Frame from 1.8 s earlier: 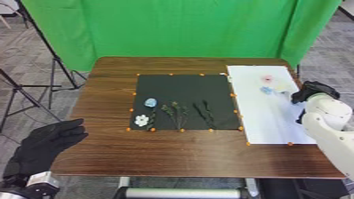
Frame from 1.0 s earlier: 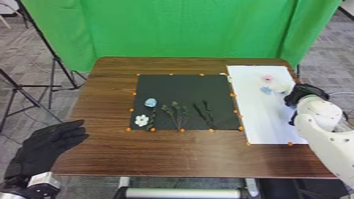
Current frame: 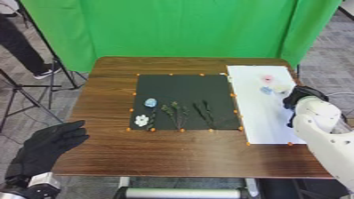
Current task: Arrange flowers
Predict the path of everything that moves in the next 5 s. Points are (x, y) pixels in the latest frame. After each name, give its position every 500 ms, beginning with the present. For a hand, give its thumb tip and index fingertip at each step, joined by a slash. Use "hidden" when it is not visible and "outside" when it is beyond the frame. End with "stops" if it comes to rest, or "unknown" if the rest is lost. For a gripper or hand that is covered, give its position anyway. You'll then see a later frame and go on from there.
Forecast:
gray-blue crochet flower: hidden hidden hidden (257, 95) (223, 94) (192, 97) (174, 97) (168, 99) stops
left hand: (69, 128)/(84, 122) (69, 129)/(84, 122) (68, 129)/(84, 123) (66, 129)/(81, 123) (65, 129)/(80, 123) (67, 124)/(82, 118) (70, 120)/(86, 113) stops
right hand: (288, 108)/(284, 103) (288, 108)/(284, 103) (284, 107)/(280, 103) (266, 99)/(261, 96) (226, 95)/(221, 92) (195, 97)/(189, 93) (177, 97)/(171, 92) (171, 99)/(165, 95) (170, 101)/(164, 97) stops

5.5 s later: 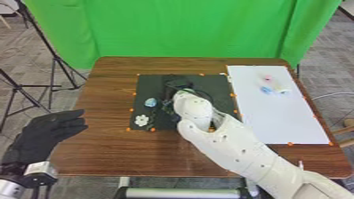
light blue crochet flower: (267, 90) hidden (267, 90) (267, 90) (267, 91) (267, 93) (261, 93) (236, 94) (198, 97) (194, 100) (189, 104)
left hand: (68, 118)/(84, 112) (67, 123)/(83, 117) (71, 126)/(86, 120) (73, 126)/(89, 120) (75, 127)/(90, 120) (76, 127)/(91, 120) (76, 127)/(91, 120) (75, 127)/(90, 120) (77, 125)/(93, 119) (80, 123)/(96, 117) (80, 124)/(96, 118)
right hand: (171, 103)/(164, 99) (191, 84)/(184, 84) (249, 85)/(242, 86) (271, 87)/(264, 89) (271, 90)/(265, 91) (269, 93)/(263, 93) (263, 95)/(258, 92) (237, 95)/(231, 92) (200, 98)/(194, 95) (196, 101)/(190, 98) (191, 104)/(185, 102)

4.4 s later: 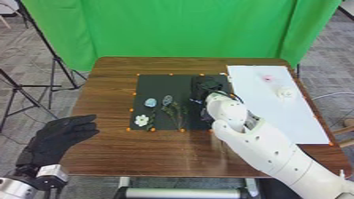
light blue crochet flower: (195, 99) (190, 103) (185, 107) (180, 110) (180, 109) (181, 106) stops
left hand: (80, 123)/(96, 117) (80, 123)/(96, 117) (80, 124)/(96, 118) (80, 125)/(96, 119) (80, 125)/(96, 119) (79, 126)/(95, 120) (79, 130)/(95, 124) (81, 132)/(97, 126) stops
right hand: (197, 100)/(191, 97) (192, 103)/(186, 101) (187, 106)/(180, 105) (181, 109)/(174, 108) (184, 107)/(177, 104) (189, 102)/(181, 99) (198, 99)/(191, 96) (248, 89)/(240, 90) (274, 88)/(266, 90) (284, 92)/(278, 95) (282, 96)/(276, 96)

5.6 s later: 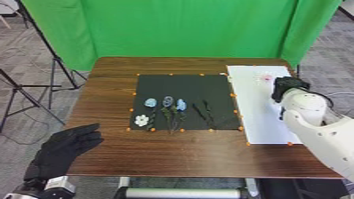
large white crochet flower: (279, 99) (237, 98) (194, 96) (199, 98) (201, 100) (202, 101) stops
right hand: (279, 101)/(274, 98) (239, 98)/(233, 95) (198, 95)/(191, 93) (202, 97)/(195, 95) (204, 99)/(197, 96) (204, 99)/(197, 98) (206, 97)/(198, 96) (206, 95)/(197, 92) (211, 91)/(202, 88) (240, 83)/(231, 82) (268, 75)/(259, 76)

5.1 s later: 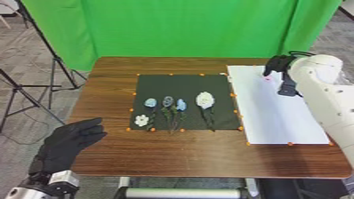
pink crochet flower: (268, 79) (268, 79) (269, 87) (269, 95) (260, 100) (250, 105) (240, 111) (229, 117) (223, 118) (221, 118) (220, 118)
right hand: (274, 73)/(265, 75) (271, 78)/(263, 81) (270, 87)/(264, 86) (268, 95)/(263, 91) (260, 99)/(254, 96) (251, 104)/(245, 101) (242, 108)/(236, 107) (231, 115)/(224, 113) (224, 116)/(217, 113) (223, 115)/(216, 112) (223, 114)/(215, 111)

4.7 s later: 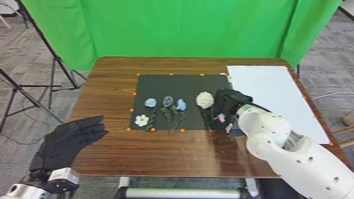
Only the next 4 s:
left hand: (87, 124)/(103, 117) (87, 124)/(103, 118) (87, 125)/(102, 119) (82, 119)/(97, 112) (81, 112)/(96, 104) (78, 113)/(92, 105) (76, 113)/(91, 105) stops
right hand: (223, 114)/(215, 112) (223, 114)/(215, 110) (223, 113)/(214, 108) (239, 107)/(227, 101) (257, 111)/(247, 98) (258, 111)/(249, 97) (258, 110)/(250, 96) stops

